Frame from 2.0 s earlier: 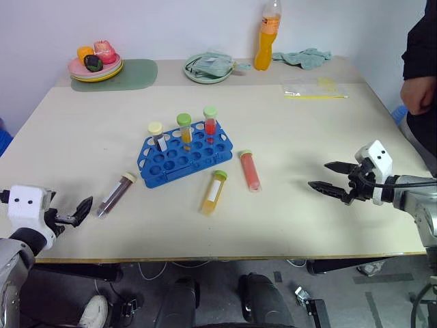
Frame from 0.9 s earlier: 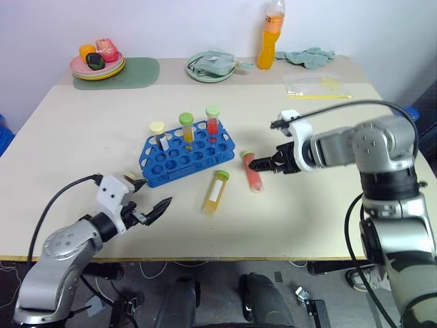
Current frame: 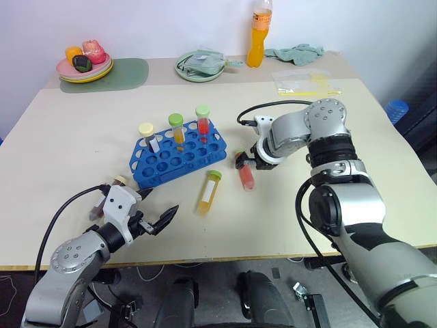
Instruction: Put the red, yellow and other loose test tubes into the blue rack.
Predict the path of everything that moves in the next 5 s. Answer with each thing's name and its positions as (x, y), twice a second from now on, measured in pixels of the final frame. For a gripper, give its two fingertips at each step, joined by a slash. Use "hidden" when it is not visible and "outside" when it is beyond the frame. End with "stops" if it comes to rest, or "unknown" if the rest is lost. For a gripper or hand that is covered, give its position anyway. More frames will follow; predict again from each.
red test tube with light green cap: (244, 170) (248, 167) (230, 129) (207, 128) (208, 127) (209, 129) (210, 134) (212, 140) (211, 140) (206, 141) (204, 141)
dark brown test tube with cream cap: (109, 197) (109, 197) (108, 198) (107, 198) (105, 199) (105, 199) (106, 199) (107, 198) (106, 198) (102, 201) (100, 202)
left gripper: (154, 188)/(179, 205) (154, 187)/(179, 204) (146, 185)/(173, 200) (143, 181)/(170, 197) (144, 178)/(172, 194) (146, 177)/(174, 194) (147, 177)/(174, 194) (140, 178)/(168, 195) (125, 178)/(152, 196) (128, 186)/(155, 206) (127, 184)/(154, 203)
right gripper: (236, 167)/(246, 158) (242, 166)/(250, 159) (222, 132)/(236, 126) (200, 130)/(213, 124) (201, 128)/(213, 121) (203, 131)/(214, 124) (202, 135)/(216, 127) (201, 142)/(220, 129) (201, 177)/(206, 175) (193, 177)/(201, 170) (197, 188)/(206, 180)

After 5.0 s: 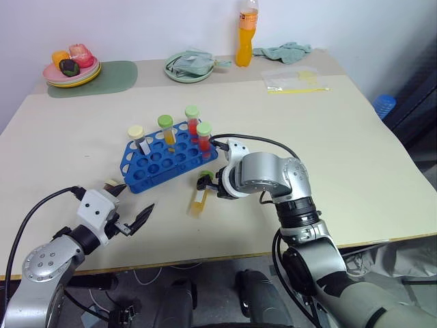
yellow test tube with green cap: (201, 194) (204, 180) (208, 163) (190, 147) (178, 137) (180, 142) (182, 147) (184, 150) (182, 150) stops
left gripper: (127, 184)/(154, 203) (127, 185)/(155, 204) (127, 186)/(155, 204) (126, 186)/(155, 203) (126, 188)/(156, 204) (126, 186)/(155, 202) (126, 186)/(155, 202) (124, 189)/(152, 202) (116, 194)/(134, 204) (109, 200)/(116, 205) (98, 195)/(103, 201)
right gripper: (197, 188)/(206, 180) (198, 175)/(208, 169) (200, 160)/(211, 155) (183, 148)/(196, 138) (171, 137)/(183, 128) (172, 141)/(186, 131) (172, 146)/(187, 135) (165, 152)/(185, 131) (183, 179)/(195, 153) (201, 206)/(204, 175) (202, 208)/(205, 176)

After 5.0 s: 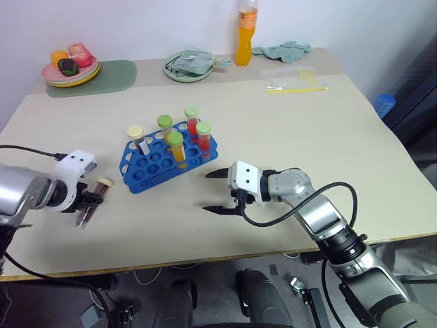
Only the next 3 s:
red test tube with light green cap: (204, 139) (217, 139) stops
yellow test tube with green cap: (178, 150) (192, 148) stops
dark brown test tube with cream cap: (94, 202) (122, 141) (157, 145) (160, 147) (162, 148) (160, 156) (160, 156)
left gripper: (98, 195)/(103, 201) (113, 135)/(130, 139) (149, 139)/(164, 143) (152, 142)/(167, 144) (153, 143)/(172, 145) (141, 149)/(174, 155) (109, 167)/(145, 180)
right gripper: (202, 208)/(205, 176) (211, 190)/(225, 167) (208, 195)/(221, 173) (203, 198)/(216, 175) (202, 199)/(214, 175) (210, 194)/(222, 170) (242, 178)/(254, 155)

